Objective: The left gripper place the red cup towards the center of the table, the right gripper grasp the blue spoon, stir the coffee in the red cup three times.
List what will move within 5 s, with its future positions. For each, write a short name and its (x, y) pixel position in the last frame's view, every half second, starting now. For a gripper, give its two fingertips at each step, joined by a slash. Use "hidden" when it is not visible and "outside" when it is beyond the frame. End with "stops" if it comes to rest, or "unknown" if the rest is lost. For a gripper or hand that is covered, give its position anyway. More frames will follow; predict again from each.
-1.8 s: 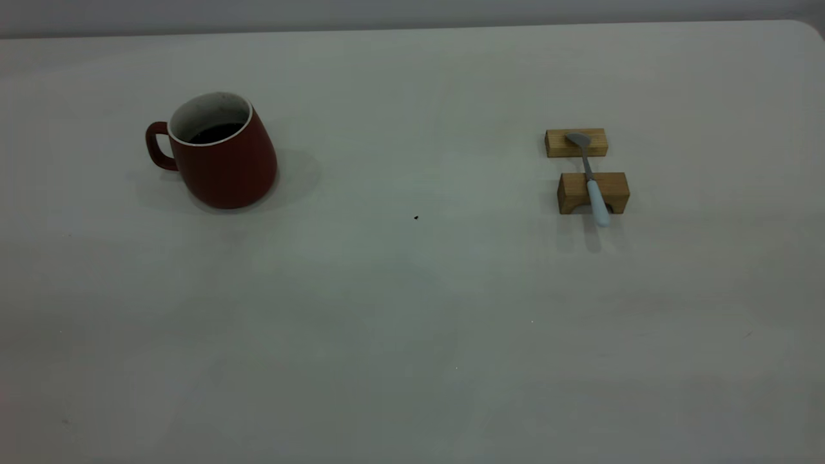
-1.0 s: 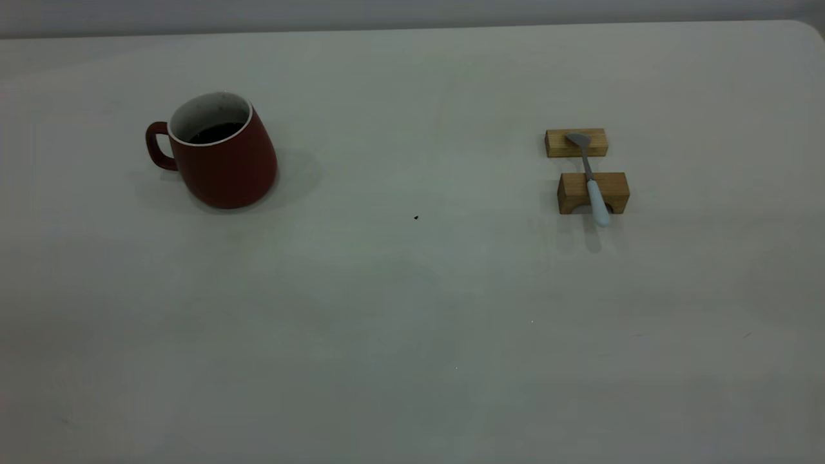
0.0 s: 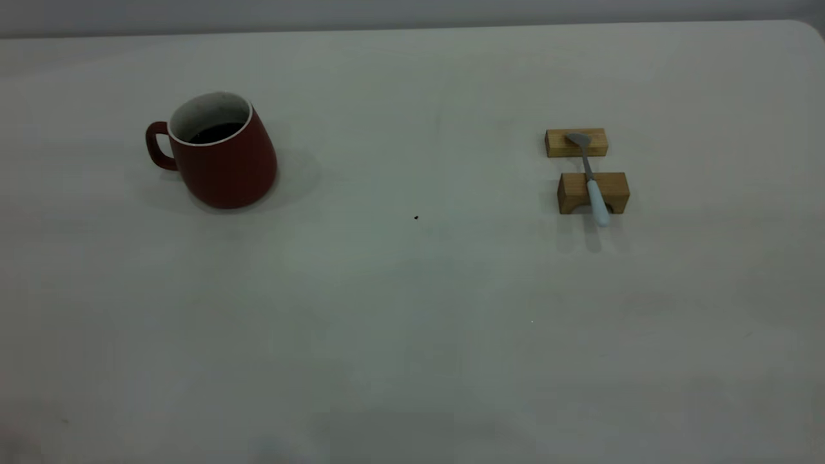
red cup: (219, 150) (219, 150) (219, 150) (219, 150) (219, 149) (270, 140) (352, 138) (394, 139) stops
robot's left gripper: outside outside outside/(0, 43) (99, 86)/(93, 118) (164, 120)/(153, 153) (229, 126)/(222, 160) (316, 117)/(309, 155) (359, 113)/(355, 151) outside outside outside

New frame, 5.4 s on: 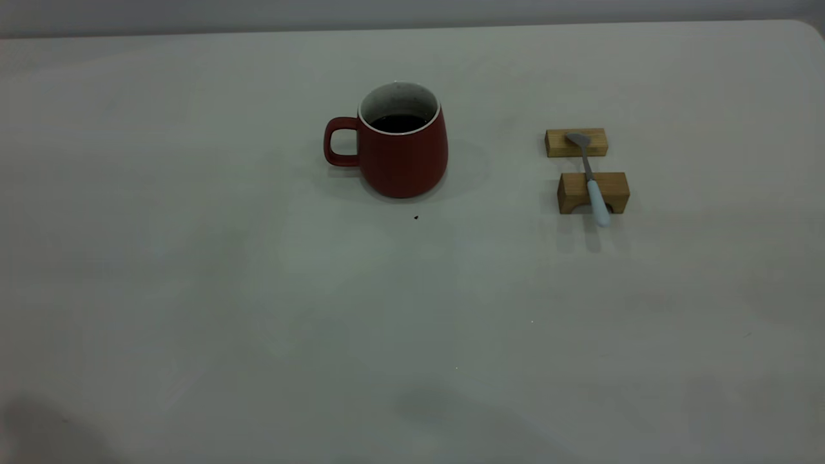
blue-handled spoon: (590, 179) (590, 179) (590, 179) (590, 179) (590, 179) (590, 179) (590, 179) (590, 179) (591, 179) (601, 148) (586, 98)
robot's right gripper: outside outside outside outside outside (718, 85)/(777, 97) (610, 172)/(662, 178) (581, 183)/(630, 187) (581, 223)/(629, 228) (601, 232)/(613, 233) (604, 163)/(616, 162)

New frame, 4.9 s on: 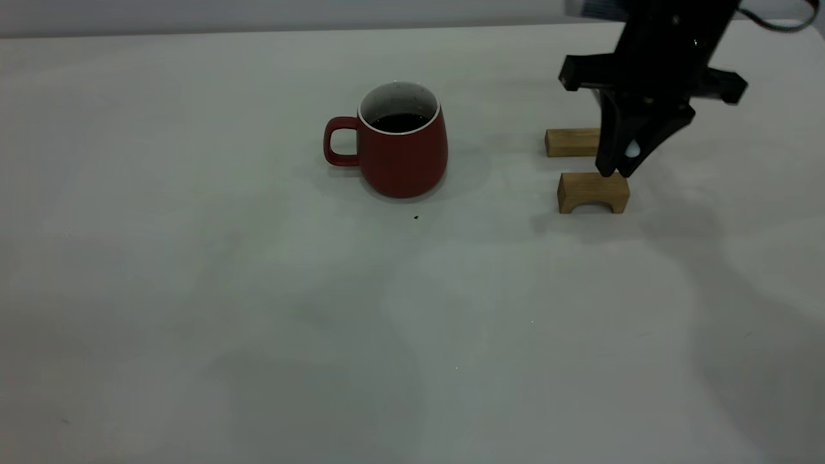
blue-handled spoon: (612, 113) (501, 51) (415, 10) (410, 36) (404, 63) (405, 64) (406, 60) (398, 52) (375, 44) (382, 59) (394, 74)
robot's right gripper: (608, 169)/(620, 169) (594, 86)/(602, 80) (474, 38)/(470, 27) (453, 53)/(444, 45) (437, 31)/(427, 24) (450, 15)/(438, 11) (404, 22)/(393, 20) outside outside outside outside

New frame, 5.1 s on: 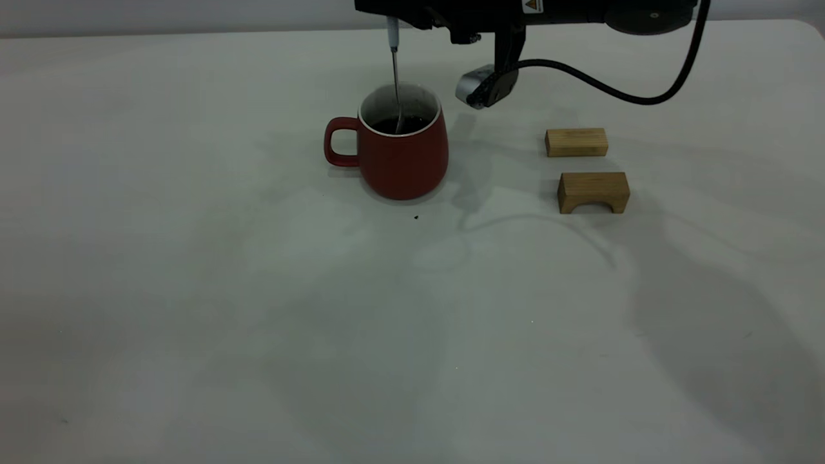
blue-handled spoon: (396, 76) (410, 83) (419, 88) (410, 88) (402, 88) (394, 88) (390, 90) (408, 89) (414, 88) (394, 95) (388, 96)
robot's right gripper: outside (369, 13)/(364, 15) outside/(374, 1) (346, 4)/(343, 9) (376, 2)/(373, 6) (380, 13)/(377, 17) (350, 18)/(347, 22) (386, 18)/(383, 21) (383, 13)/(379, 17) (388, 8)/(373, 22) outside

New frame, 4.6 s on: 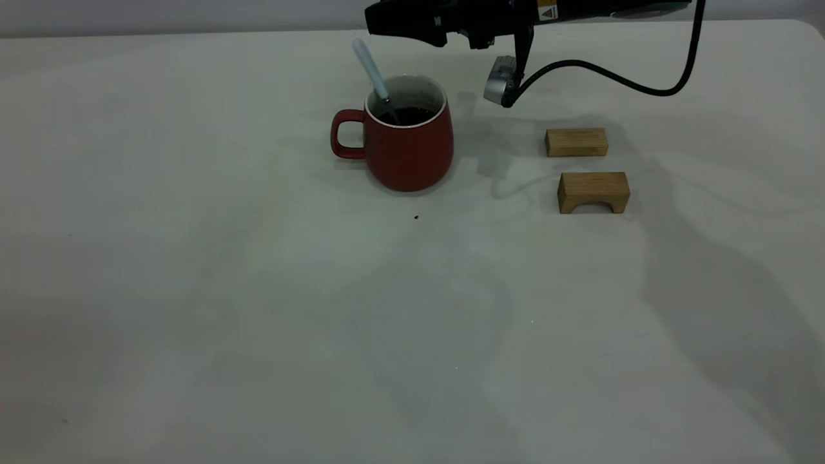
robot's right gripper: (387, 6)/(373, 19) outside outside outside outside outside outside outside outside outside outside

